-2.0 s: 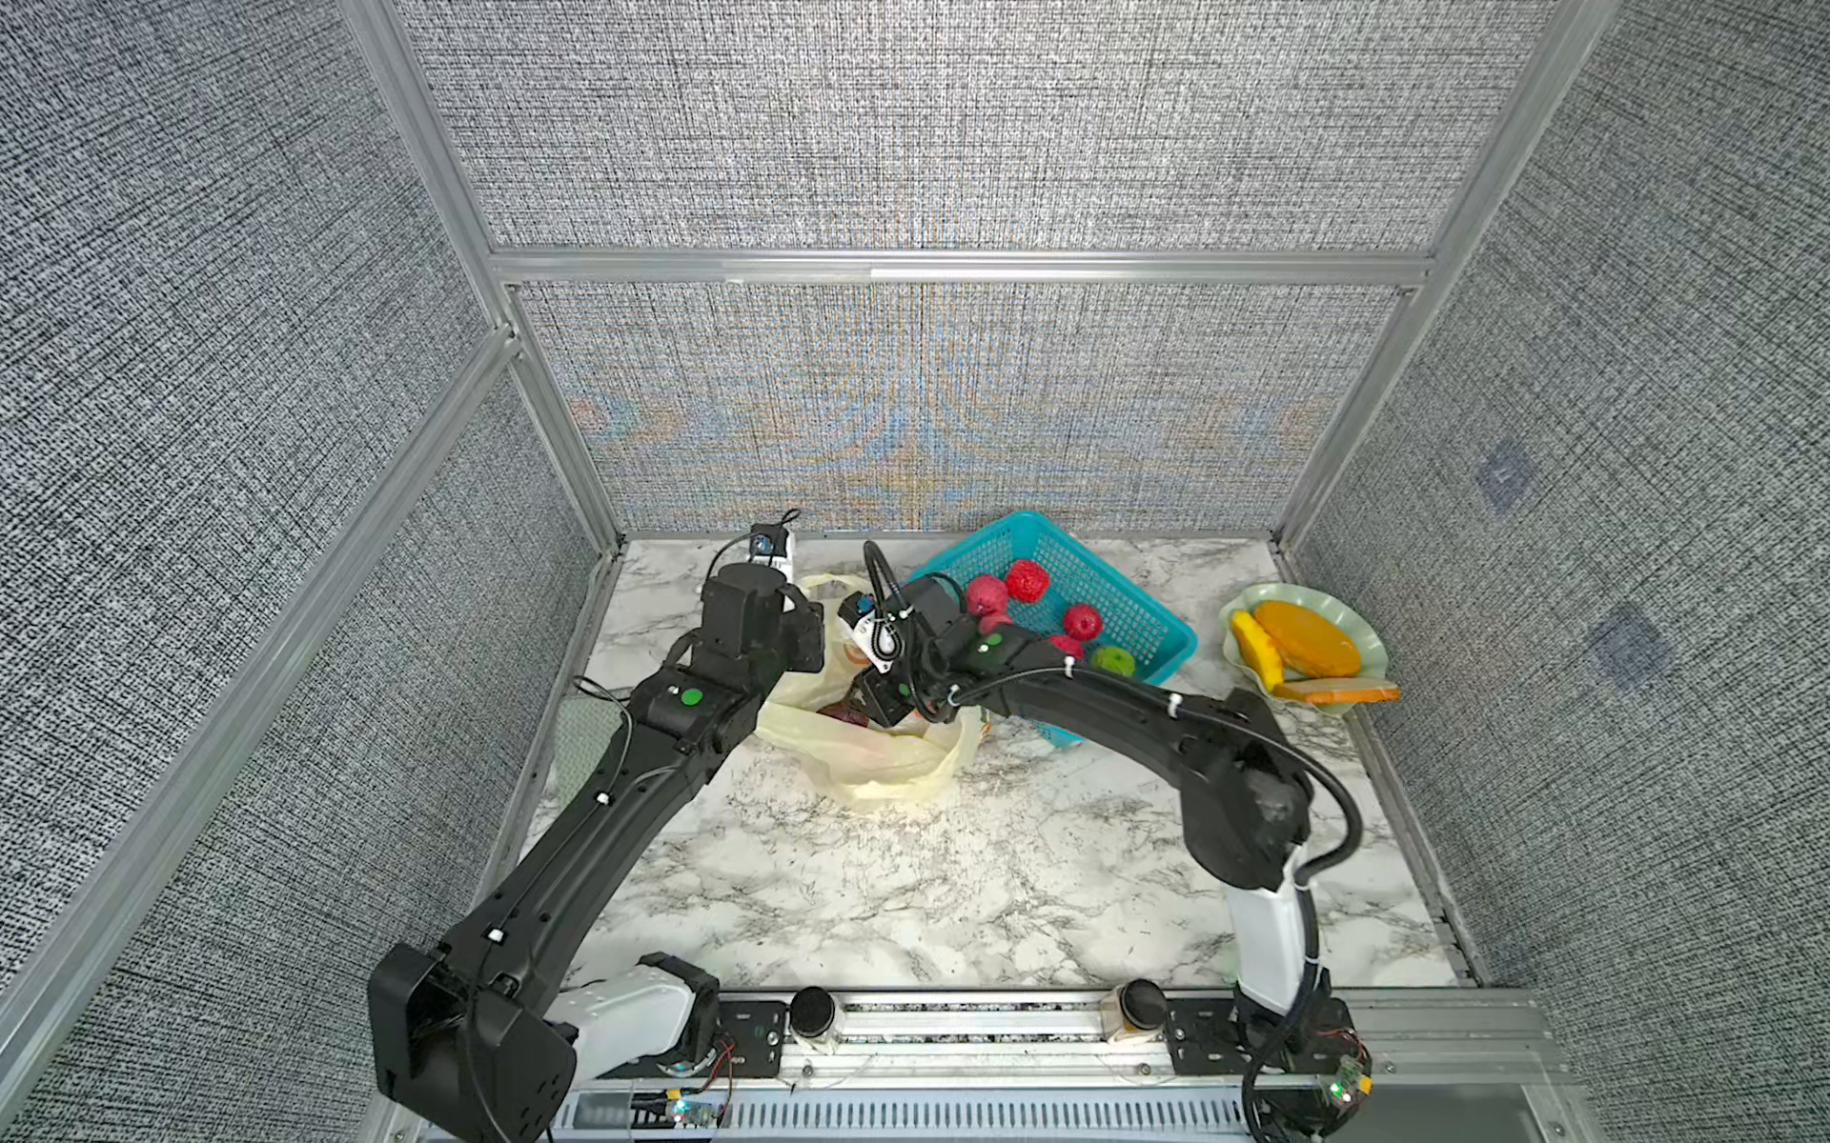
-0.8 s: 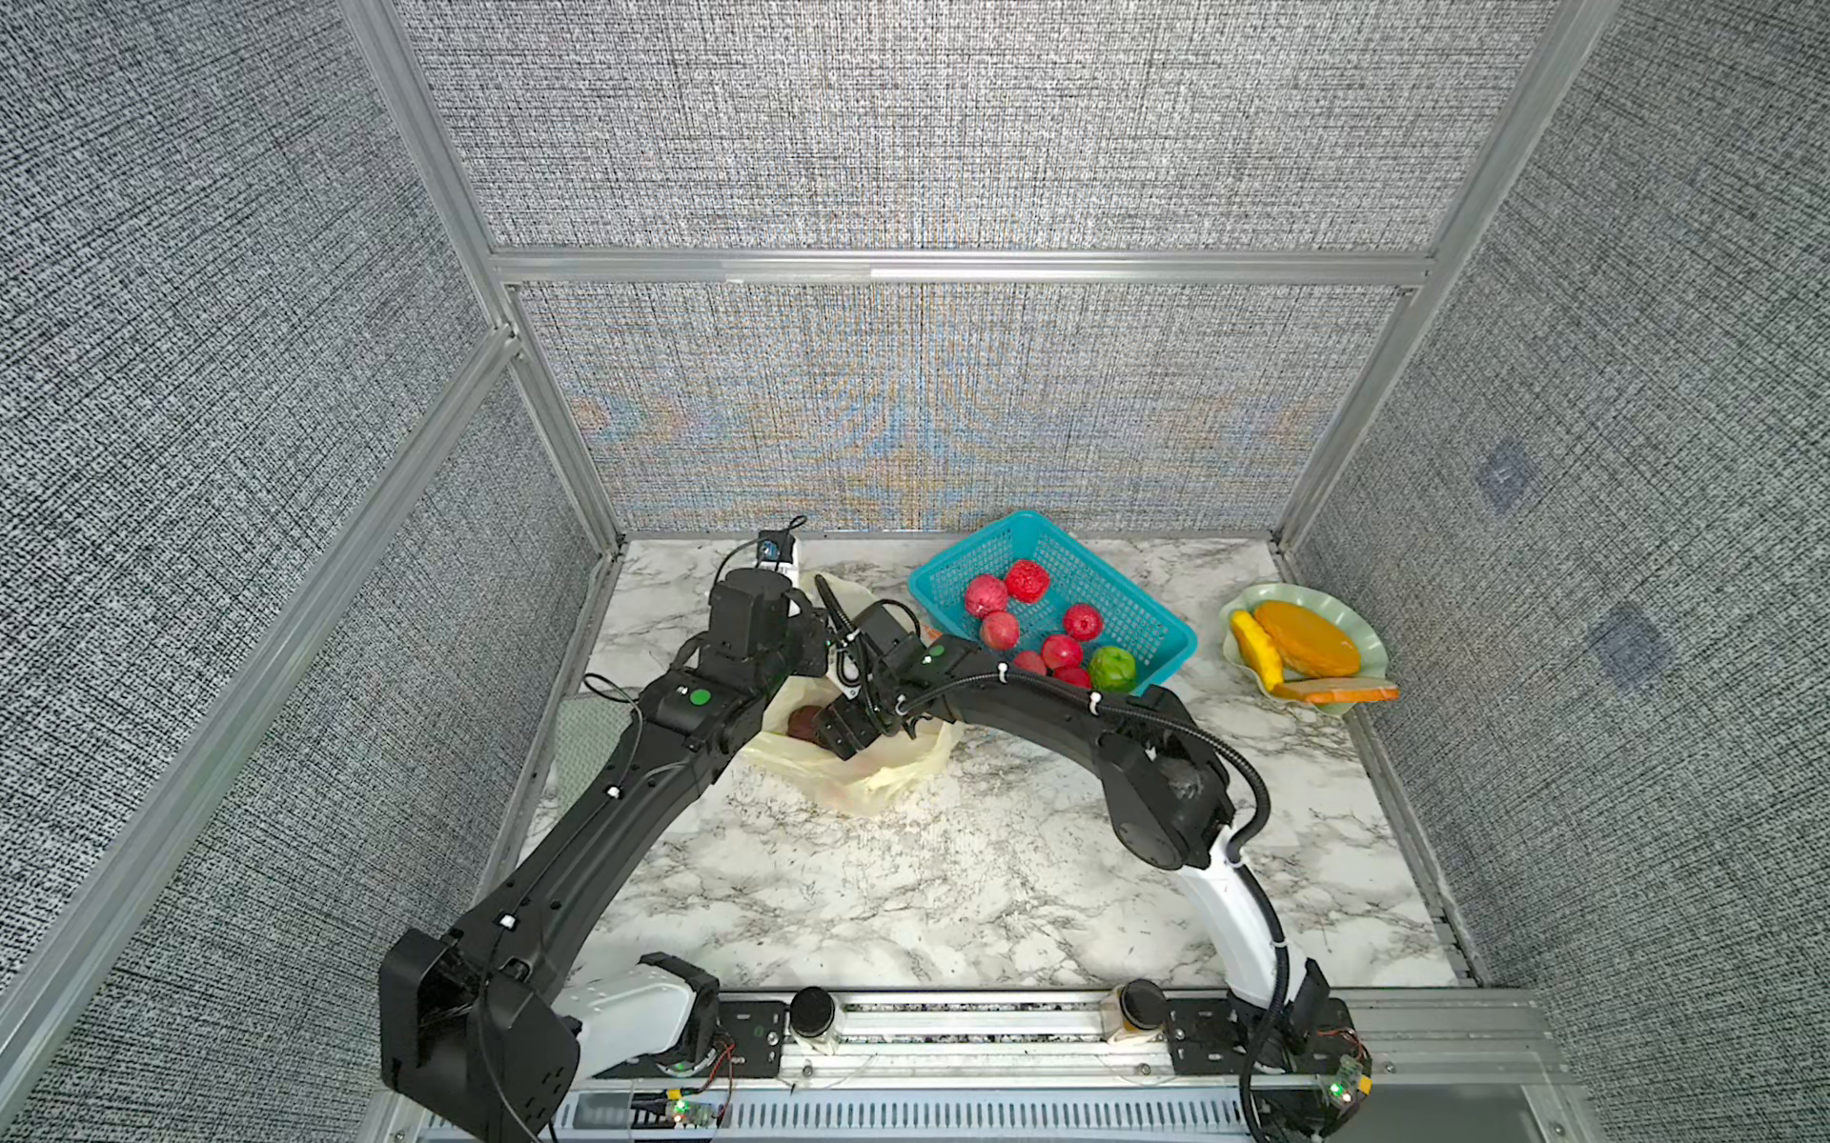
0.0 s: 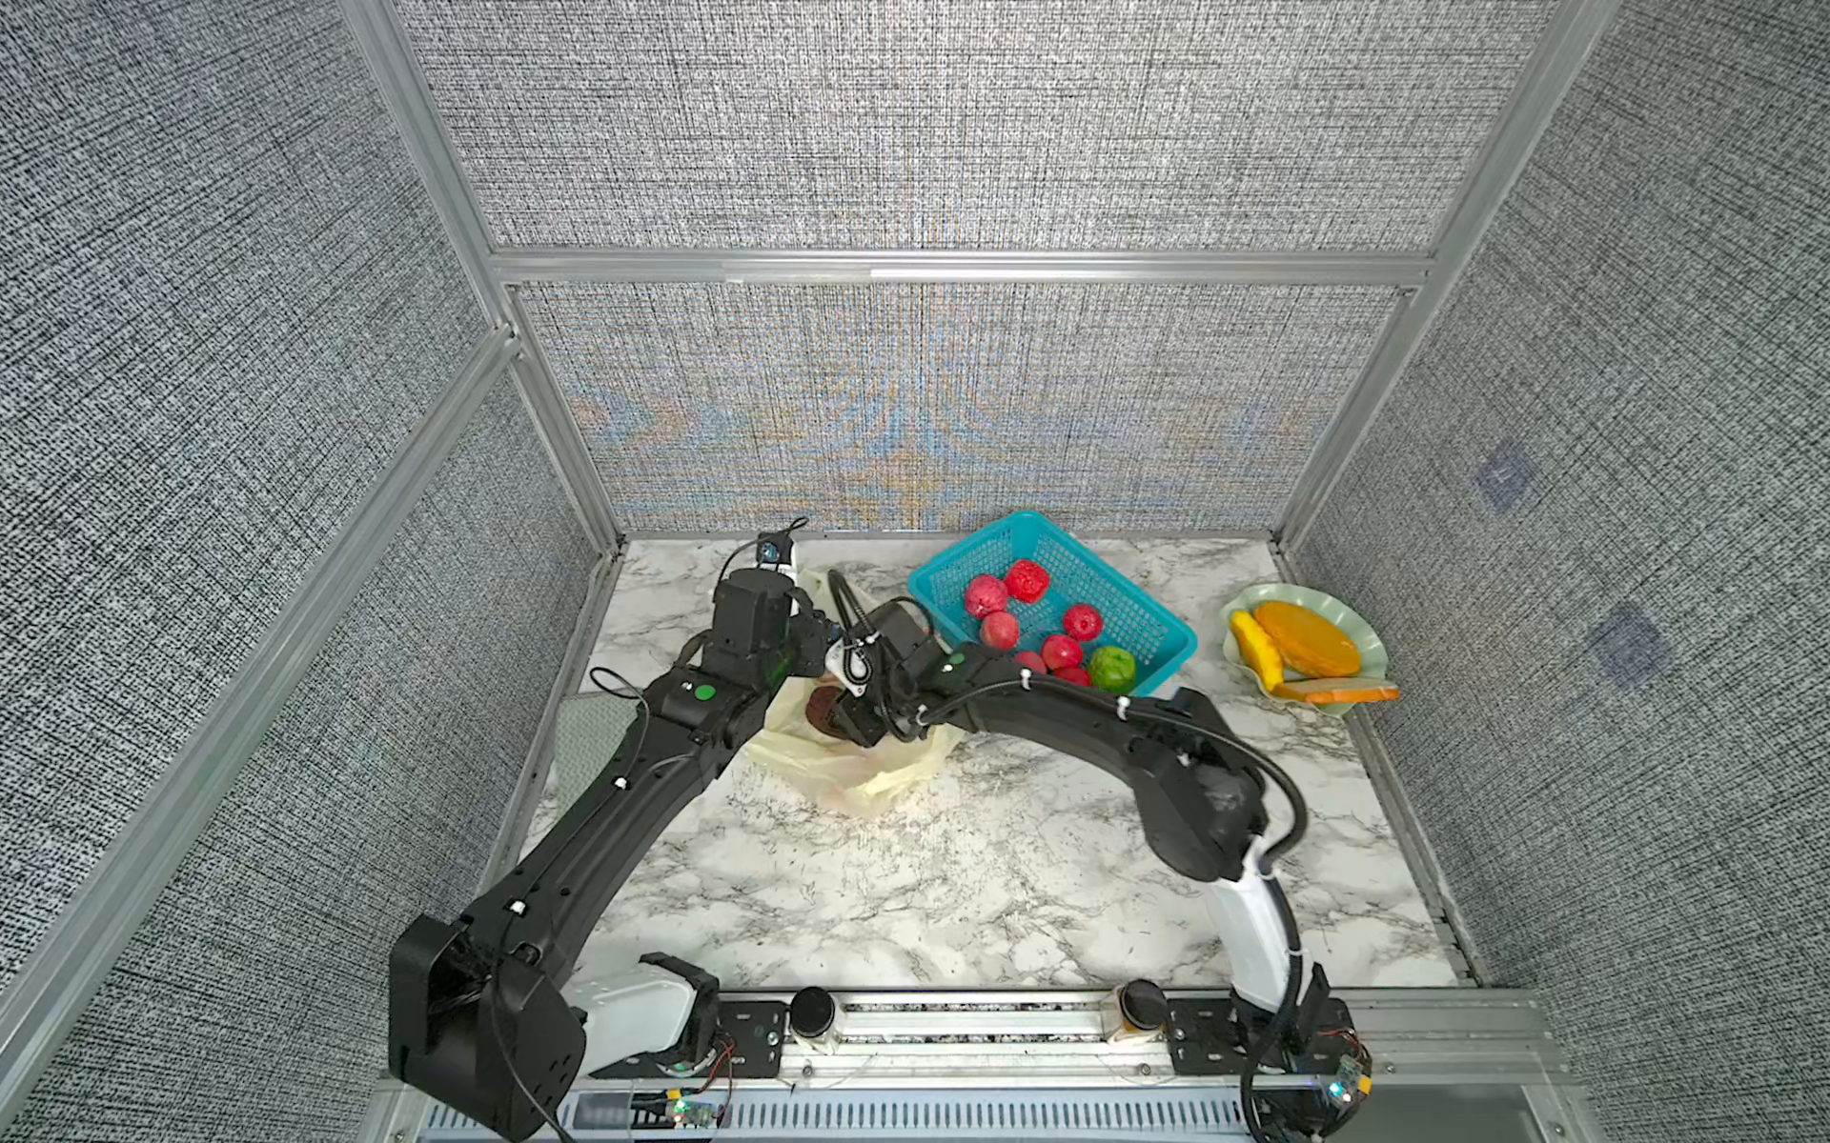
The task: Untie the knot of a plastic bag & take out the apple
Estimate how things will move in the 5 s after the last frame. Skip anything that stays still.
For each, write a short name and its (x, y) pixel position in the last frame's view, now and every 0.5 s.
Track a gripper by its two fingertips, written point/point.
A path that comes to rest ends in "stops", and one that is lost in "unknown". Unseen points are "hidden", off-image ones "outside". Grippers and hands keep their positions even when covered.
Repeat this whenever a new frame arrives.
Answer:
pale yellow plastic bag: (849, 712) (855, 700) (855, 700) (855, 700) (849, 714) (844, 726) (841, 740) (848, 734) (874, 707) (885, 710) (889, 723)
dark maroon fruit: (832, 709) (964, 592) (1004, 624) hidden (1026, 654) (1026, 654) (1026, 654) (1026, 654) (1026, 654) hidden (1026, 654)
robot's right gripper: (827, 716)/(844, 698) (953, 602)/(975, 590) (1021, 634)/(1067, 621) (910, 659)/(930, 641) (840, 738)/(856, 721) (843, 771)/(874, 736) (840, 823)/(869, 781) (853, 809)/(866, 790) (890, 736)/(920, 700) (873, 706)/(875, 703) (881, 730)/(881, 730)

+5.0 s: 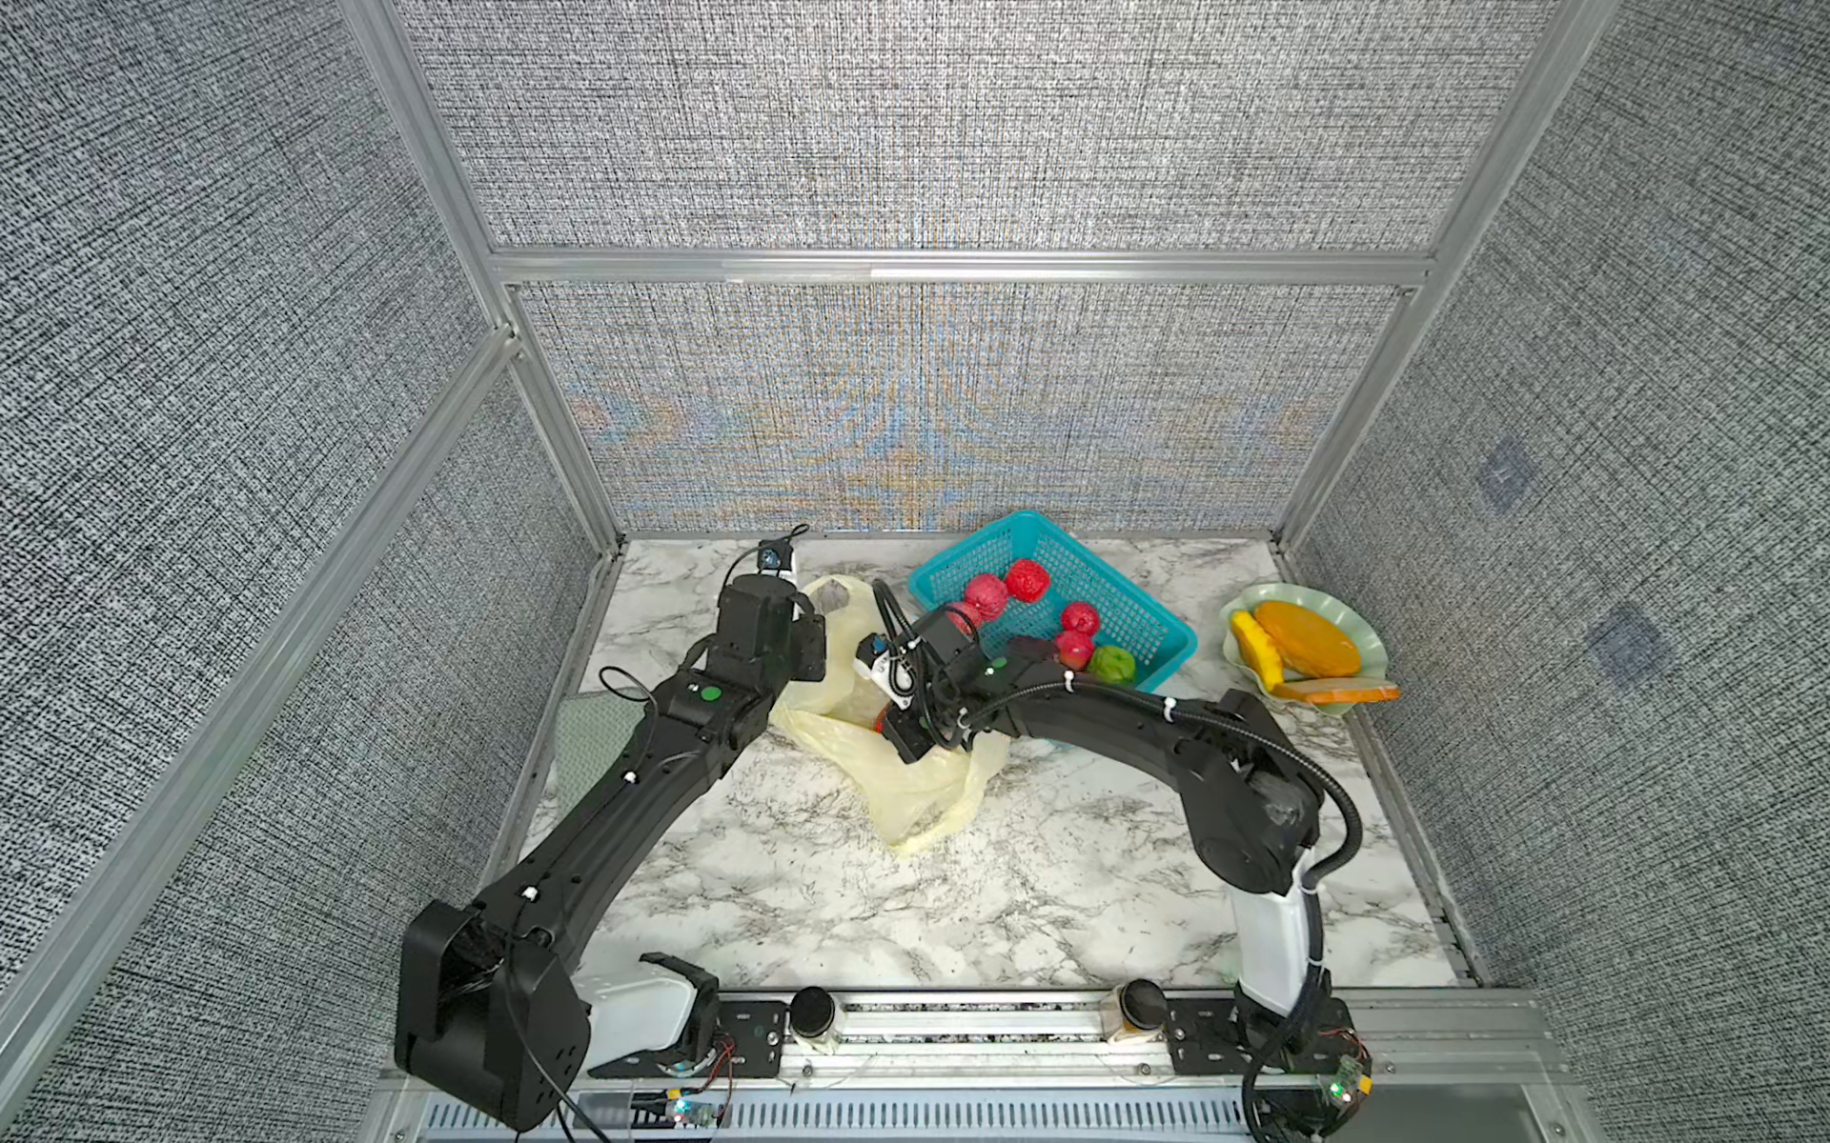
pale yellow plastic bag: (889, 723) (889, 749) (895, 734) (895, 734) (895, 732) (898, 729) (902, 724) (904, 717) (846, 677) stops
red apple: (886, 732) (906, 769) (909, 754) hidden (904, 714) (972, 647) (1045, 593) (1029, 614) stops
robot's left gripper: (797, 620)/(798, 620) (797, 620)/(798, 620) (794, 620)/(796, 620) (790, 620)/(792, 621) (790, 621)/(791, 621) (792, 619)/(794, 619) (791, 609)/(794, 609) (757, 584)/(806, 584) (664, 570)/(752, 560) (682, 573)/(767, 566) (644, 670)/(724, 652)
robot's right gripper: (881, 730)/(881, 730) (903, 795)/(903, 795) (888, 737)/(912, 708) (896, 765)/(940, 720) (902, 749)/(923, 728) (965, 617)/(991, 598) (1047, 589)/(1076, 583) (1043, 593)/(1101, 586) (1121, 580)/(1189, 582) (1141, 608)/(1207, 616) (1180, 650)/(1248, 666)

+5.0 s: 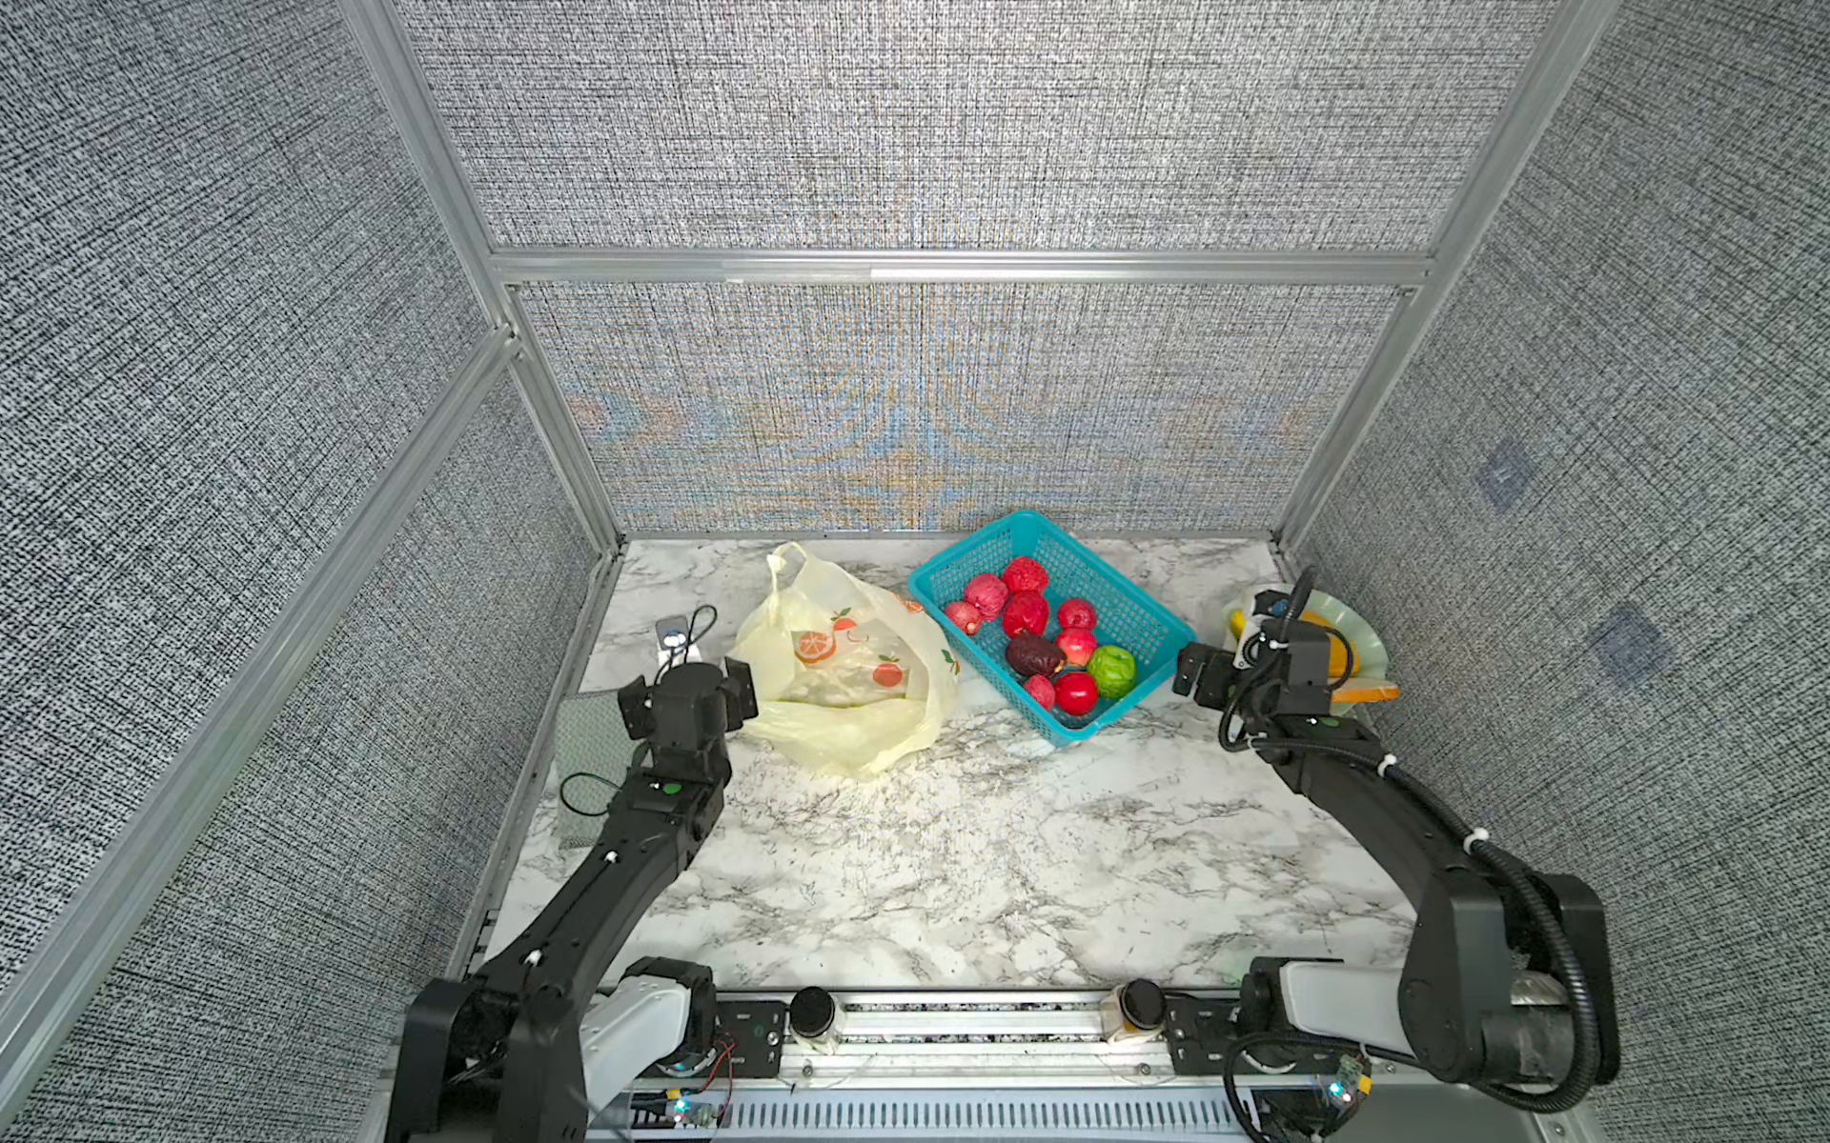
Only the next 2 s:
robot's right gripper: (1182, 653)/(1250, 669) (1196, 674)/(1266, 692) stops

